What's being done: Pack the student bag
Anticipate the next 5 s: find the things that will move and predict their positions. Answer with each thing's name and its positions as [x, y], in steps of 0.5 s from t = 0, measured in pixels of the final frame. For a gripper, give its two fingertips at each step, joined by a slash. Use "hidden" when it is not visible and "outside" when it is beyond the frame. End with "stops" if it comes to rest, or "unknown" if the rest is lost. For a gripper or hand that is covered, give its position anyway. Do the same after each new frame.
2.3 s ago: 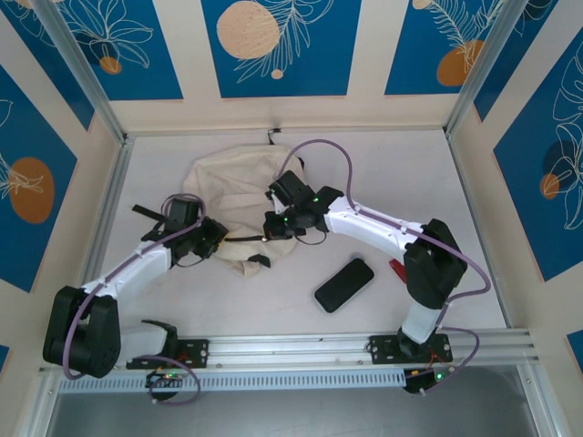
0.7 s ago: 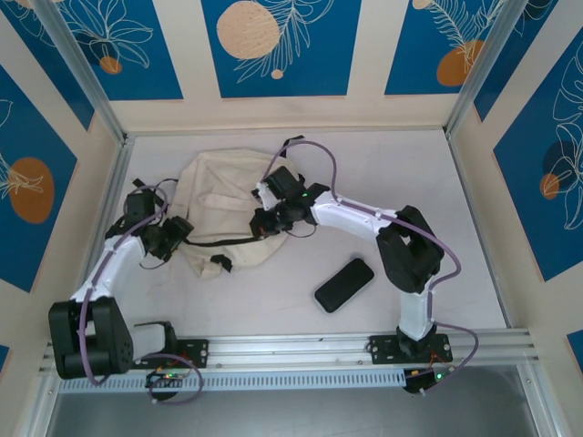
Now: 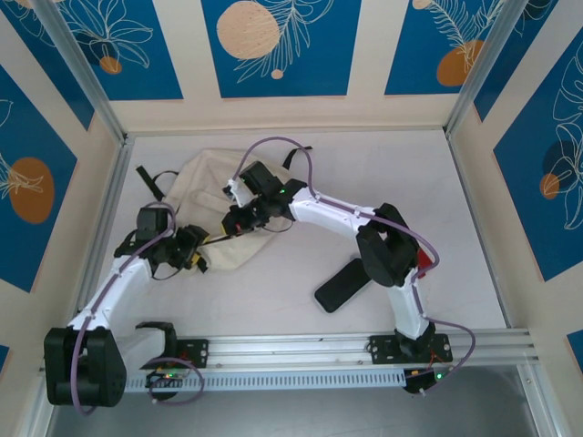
beige backpack: [227, 208] [228, 208] [228, 208] [228, 208] [238, 210] [254, 213] [257, 214] stops
robot's left gripper: [200, 254]/[207, 239] [207, 245]/[208, 244] [208, 246]/[208, 245] [205, 249]/[205, 248] [199, 256]/[206, 246] [195, 230]/[214, 217] [258, 192]/[278, 190] [286, 188]/[301, 188] [283, 194]/[298, 196] [284, 195]/[290, 197] [287, 192]/[287, 192]
robot's right gripper: [223, 232]/[224, 232] [243, 239]/[243, 239] [269, 225]/[270, 225] [276, 212]/[276, 212] [284, 210]/[285, 210] [315, 202]/[329, 205] [321, 186]/[337, 194] [320, 197]/[333, 205] [320, 202]/[333, 210] stops

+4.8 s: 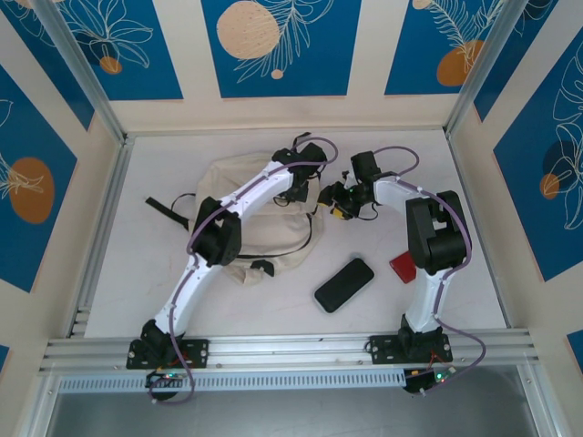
beige backpack: [259, 215] [259, 215] [259, 215] [259, 215] [257, 215] [254, 216] [250, 216] stops
robot's left gripper: [286, 196]/[286, 196] [287, 186]/[287, 186] [285, 189]/[286, 189] [282, 190]/[282, 190] [243, 196]/[243, 196] [210, 204]/[210, 204] [197, 221]/[197, 221] [180, 215]/[205, 208] [167, 217]/[201, 208] [170, 220]/[204, 211] [182, 221]/[214, 212]
robot's right gripper: [320, 203]/[332, 211] [321, 198]/[332, 206] [299, 188]/[308, 195] [296, 199]/[297, 199] [300, 200]/[300, 200] [295, 203]/[296, 203] [284, 191]/[285, 191] [293, 182]/[312, 187] [332, 239]/[364, 248] [341, 265]/[370, 282] [337, 265]/[361, 282]

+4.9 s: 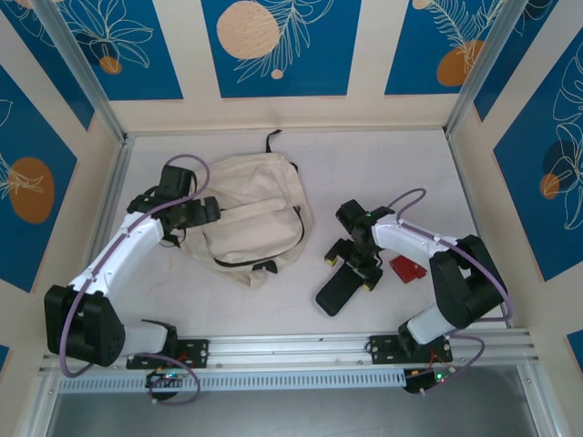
black pencil case: [342, 287] [337, 271] [332, 237] [327, 223] [319, 212] [306, 194] [299, 183] [299, 181] [305, 186] [316, 193] [317, 198]
robot's left gripper: [178, 220]/[211, 212] [207, 219]/[236, 211] [283, 236]/[309, 241] [308, 237]/[325, 243] [302, 227]/[312, 227] [285, 208]/[292, 203] [286, 198]/[290, 192] [285, 195]/[290, 186] [245, 205]/[263, 188] [225, 206]/[247, 194] [238, 204]/[253, 194]
robot's right gripper: [335, 265]/[363, 284] [337, 254]/[355, 267] [330, 214]/[344, 230] [326, 206]/[339, 224] [330, 182]/[345, 205] [315, 177]/[324, 196] [307, 163]/[311, 183] [306, 164]/[307, 178] [320, 170]/[322, 180] [329, 182]/[333, 191] [330, 187]/[334, 196]

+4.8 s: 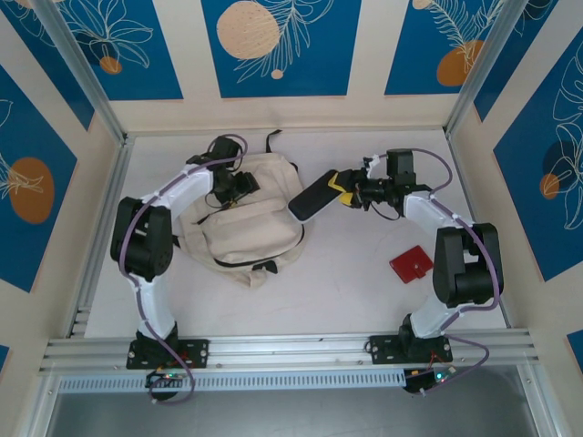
beige backpack: [246, 217] [246, 217] [248, 220] [250, 223] [251, 226] [256, 218] [260, 211] [262, 212] [269, 214] [274, 217] [274, 217]
black pencil case: [317, 197] [316, 200] [306, 202] [297, 203] [287, 204] [290, 196] [293, 190] [298, 193] [315, 196] [328, 199] [325, 199]
robot's left gripper: [236, 202]/[253, 192] [243, 201]/[251, 195] [245, 193]/[245, 193] [245, 201]/[245, 201] [253, 190]/[253, 190] [260, 178]/[260, 178] [233, 197]/[250, 184] [223, 241]/[236, 234] [261, 261]/[274, 256] [251, 201]/[272, 192] [268, 198]/[279, 190]
robot's right gripper: [330, 183]/[334, 192] [329, 188]/[333, 196] [321, 192]/[325, 200] [298, 201]/[304, 208] [300, 194]/[305, 201] [311, 172]/[315, 179] [305, 178]/[310, 185] [309, 178]/[314, 185] [331, 184]/[337, 191] [341, 186]/[346, 193] [340, 186]/[345, 193]

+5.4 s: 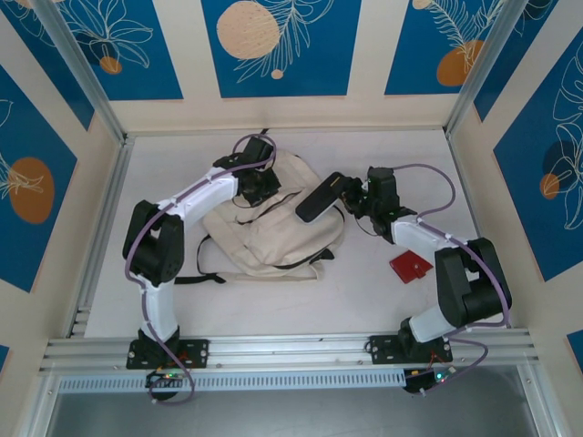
black pencil case: [322, 198] [313, 196] [305, 195] [297, 198] [292, 207] [287, 211] [281, 214] [284, 214] [286, 213] [286, 211] [283, 207]
robot's right gripper: [334, 185]/[339, 192] [326, 185]/[330, 192] [321, 180]/[323, 189] [303, 185]/[307, 192] [293, 191]/[301, 205] [299, 202]/[303, 209] [287, 209]/[292, 216] [284, 204]/[289, 211] [287, 197]/[299, 211] [290, 226]/[303, 237] [288, 220]/[294, 225]

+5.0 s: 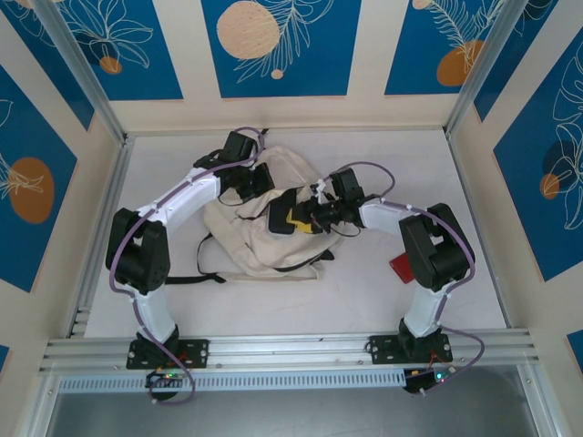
black pencil case: [283, 207] [279, 191] hidden hidden hidden hidden hidden hidden hidden hidden hidden
red wallet: [411, 264] [411, 264] [411, 264] [411, 264] [411, 264] [411, 264] [411, 264] [411, 264] [399, 258] [379, 250] [364, 248]
robot's left gripper: [271, 188]/[271, 188] [271, 188]/[271, 188] [270, 186]/[270, 186] [270, 186]/[270, 186] [269, 187]/[269, 187] [269, 186]/[269, 186] [266, 188]/[266, 188] [260, 193]/[267, 187] [236, 199]/[258, 186] [234, 202]/[257, 189] [293, 211]/[313, 208]
robot's right gripper: [288, 219]/[294, 225] [284, 203]/[289, 207] [275, 201]/[280, 207] [264, 203]/[267, 206] [269, 203]/[273, 207] [265, 198]/[267, 200] [270, 201]/[275, 206] [352, 200]/[372, 214] [399, 242]/[420, 264] [362, 231]/[382, 245] [377, 233]/[393, 248]

